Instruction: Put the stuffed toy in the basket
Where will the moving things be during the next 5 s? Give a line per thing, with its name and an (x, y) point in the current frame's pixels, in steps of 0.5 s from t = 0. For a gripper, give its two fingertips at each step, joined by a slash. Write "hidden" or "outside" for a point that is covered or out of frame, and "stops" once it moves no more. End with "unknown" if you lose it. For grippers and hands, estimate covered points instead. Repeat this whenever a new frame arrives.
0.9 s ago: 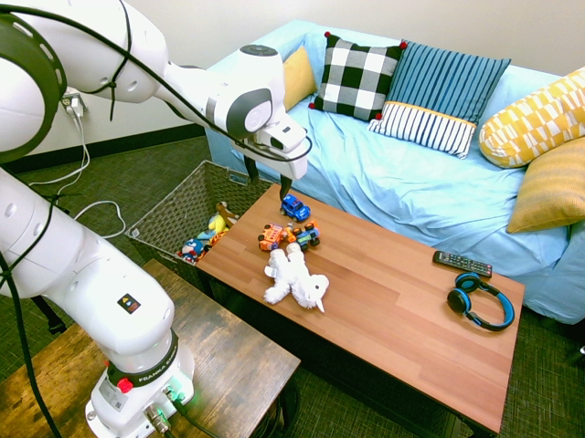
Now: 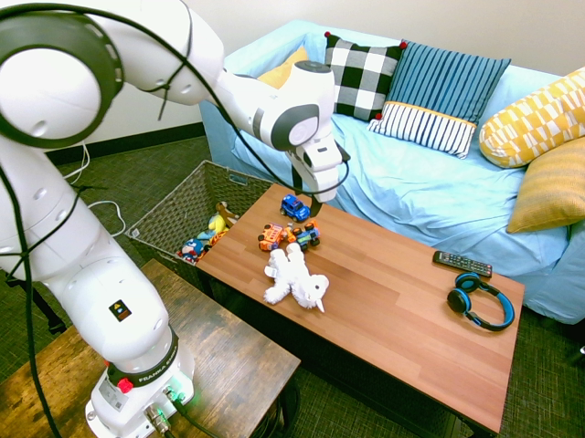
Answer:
white stuffed unicorn: (295, 278) (295, 278) (295, 278) (294, 279) (293, 279) (293, 278) (295, 281) (304, 259) (272, 192) (240, 167) (213, 174)
gripper: (315, 217)/(302, 196) (311, 237)/(301, 218) (301, 272)/(291, 252) (295, 287)/(286, 266) (294, 287)/(284, 267) (292, 283)/(282, 266) (290, 283)/(284, 274) (297, 260)/(294, 256) (277, 191)/(273, 188) (245, 165)/(241, 164) (204, 173)/(200, 171)

